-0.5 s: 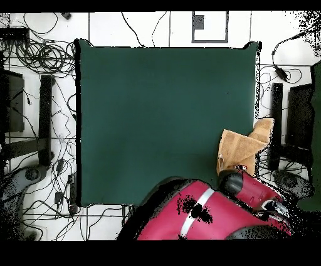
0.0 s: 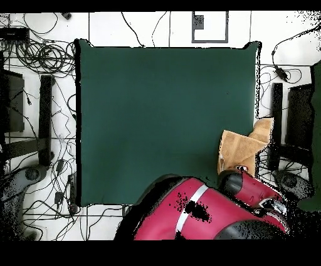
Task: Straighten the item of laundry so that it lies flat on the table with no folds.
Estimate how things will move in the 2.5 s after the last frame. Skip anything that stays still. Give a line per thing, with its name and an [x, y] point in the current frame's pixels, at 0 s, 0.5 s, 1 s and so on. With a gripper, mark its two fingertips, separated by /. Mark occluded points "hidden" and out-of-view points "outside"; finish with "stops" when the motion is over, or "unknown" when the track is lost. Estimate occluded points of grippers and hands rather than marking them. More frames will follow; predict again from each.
gripper: [245, 178]/[245, 179] [248, 178]/[248, 181] [252, 180]/[252, 184] [253, 182]/[253, 188] [255, 186]/[254, 194] [254, 187]/[253, 196]

